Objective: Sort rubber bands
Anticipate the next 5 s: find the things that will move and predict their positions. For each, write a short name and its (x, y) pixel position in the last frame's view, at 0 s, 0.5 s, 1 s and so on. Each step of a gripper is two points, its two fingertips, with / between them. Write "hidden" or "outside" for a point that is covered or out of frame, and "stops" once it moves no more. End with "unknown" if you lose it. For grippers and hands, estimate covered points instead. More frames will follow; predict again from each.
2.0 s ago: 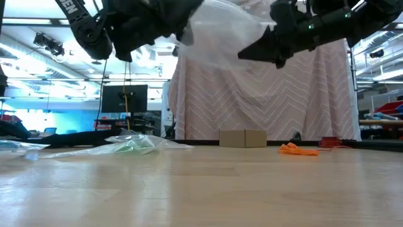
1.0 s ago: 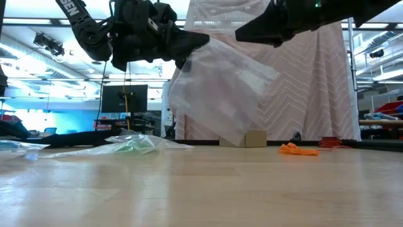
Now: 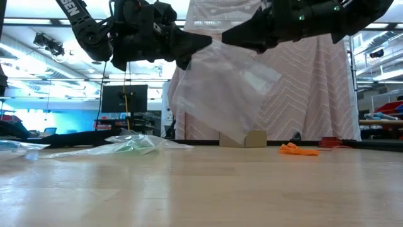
clear plastic zip bag: (224, 90) (224, 91) (223, 90) (224, 89) (226, 88) (225, 89) (223, 90) (220, 91) (217, 91) (227, 84) (234, 79)
robot's left gripper: (211, 39)/(211, 39) (211, 40)/(211, 40) (211, 38)/(211, 38) (211, 38)/(211, 38) (211, 38)/(211, 38) (211, 38)/(211, 38) (211, 38)/(211, 38) (211, 38)/(211, 38) (211, 39)/(211, 39) (211, 34)/(211, 34) (212, 31)/(212, 31)
robot's right gripper: (222, 37)/(222, 40) (224, 37)/(224, 41) (224, 41)/(224, 45) (223, 34)/(223, 38) (225, 46)/(226, 50) (225, 43)/(225, 47) (224, 35)/(223, 40) (224, 37)/(224, 42) (225, 45)/(225, 49) (225, 47)/(225, 52) (224, 49)/(224, 53)

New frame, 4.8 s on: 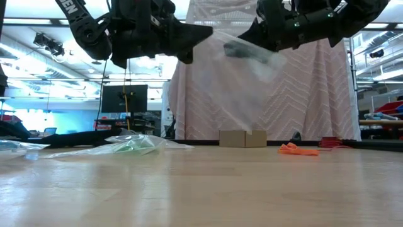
clear plastic zip bag: (236, 78) (233, 82) (229, 84) (234, 90) (234, 91) (234, 90) (234, 93) stops
robot's left gripper: (212, 30)/(212, 30) (213, 38)/(213, 38) (206, 37)/(206, 37) (213, 41)/(213, 41) (213, 42)/(213, 42) (213, 41)/(213, 41) (213, 44)/(213, 44) (214, 46)/(214, 46) (214, 49)/(214, 49) (213, 51)/(213, 51) (212, 47)/(212, 47)
robot's right gripper: (224, 48)/(225, 52) (222, 36)/(223, 41) (222, 36)/(223, 40) (223, 44)/(224, 48) (223, 42)/(224, 46) (224, 45)/(224, 50) (224, 42)/(224, 48) (225, 51)/(226, 56) (225, 49)/(226, 54) (225, 50)/(226, 55) (225, 52)/(226, 56)

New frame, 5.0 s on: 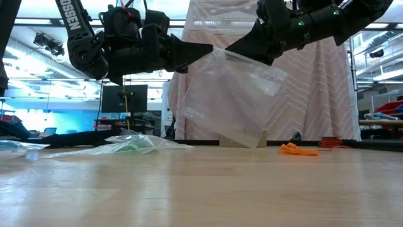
clear plastic zip bag: (233, 96) (233, 96) (233, 96) (232, 96) (218, 95) (214, 95) (225, 99) (231, 105) stops
robot's left gripper: (212, 47)/(212, 47) (212, 54)/(212, 54) (212, 51)/(212, 51) (212, 49)/(212, 49) (212, 46)/(212, 46) (212, 43)/(212, 43) (212, 45)/(212, 45) (213, 58)/(213, 58) (219, 65)/(219, 65) (220, 60)/(220, 61) (220, 57)/(220, 57)
robot's right gripper: (225, 52)/(226, 56) (225, 49)/(226, 54) (225, 52)/(226, 57) (225, 52)/(226, 56) (226, 53)/(227, 58) (228, 60)/(229, 64) (226, 53)/(227, 57) (224, 44)/(223, 48) (225, 52)/(225, 56) (229, 63)/(228, 65) (231, 69)/(230, 71)

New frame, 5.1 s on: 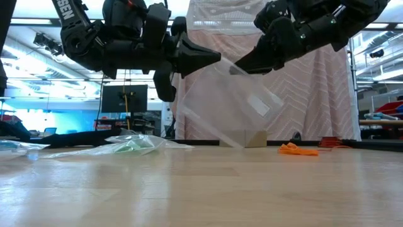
robot's left gripper: (220, 56)/(220, 57) (219, 66)/(219, 66) (219, 65)/(219, 65) (219, 64)/(219, 64) (219, 64)/(219, 64) (219, 63)/(219, 63) (220, 57)/(220, 58) (219, 63)/(219, 63) stops
robot's right gripper: (231, 69)/(230, 71) (233, 62)/(232, 64) (235, 67)/(234, 69) (232, 63)/(231, 65) (234, 69)/(233, 70) (234, 72)/(234, 73) (236, 76)/(236, 77) (232, 63)/(230, 63) (234, 68)/(232, 69) (230, 59)/(229, 60) (234, 67)/(232, 68)

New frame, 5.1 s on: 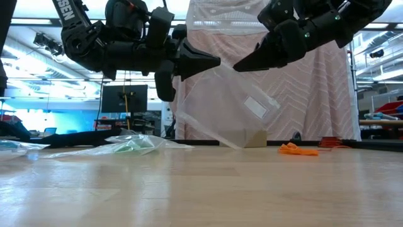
clear plastic zip bag: (228, 106) (225, 105) (241, 97) (238, 81) (241, 65) (245, 75) (249, 85) (250, 90) (248, 90) (244, 91) (244, 91)
robot's left gripper: (220, 61)/(220, 61) (220, 56)/(220, 57) (220, 52)/(220, 52) (217, 24)/(217, 24) (214, 12)/(214, 12) (223, 35)/(223, 35) stops
robot's right gripper: (234, 68)/(233, 69) (234, 68)/(233, 69) (235, 76)/(235, 76) (238, 32)/(237, 34) outside (245, 22)/(244, 25) (241, 29)/(238, 33) (237, 34)/(235, 37) (240, 38)/(238, 41) stops

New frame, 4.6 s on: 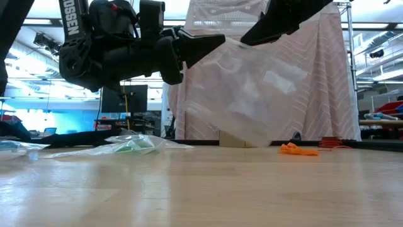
clear plastic zip bag: (243, 91) (245, 91) (246, 91) (247, 91) (247, 92) (247, 93) (246, 93) (244, 94) (242, 95) (231, 93) (222, 87)
robot's right gripper: (242, 42)/(240, 45) (241, 39)/(239, 42) (241, 38)/(239, 41) (242, 41)/(240, 44) (236, 39)/(235, 41) (239, 42)/(238, 44) (241, 47)/(240, 49) (243, 40)/(242, 42) (245, 48)/(244, 48) (243, 50)/(242, 52) (234, 65)/(235, 65)

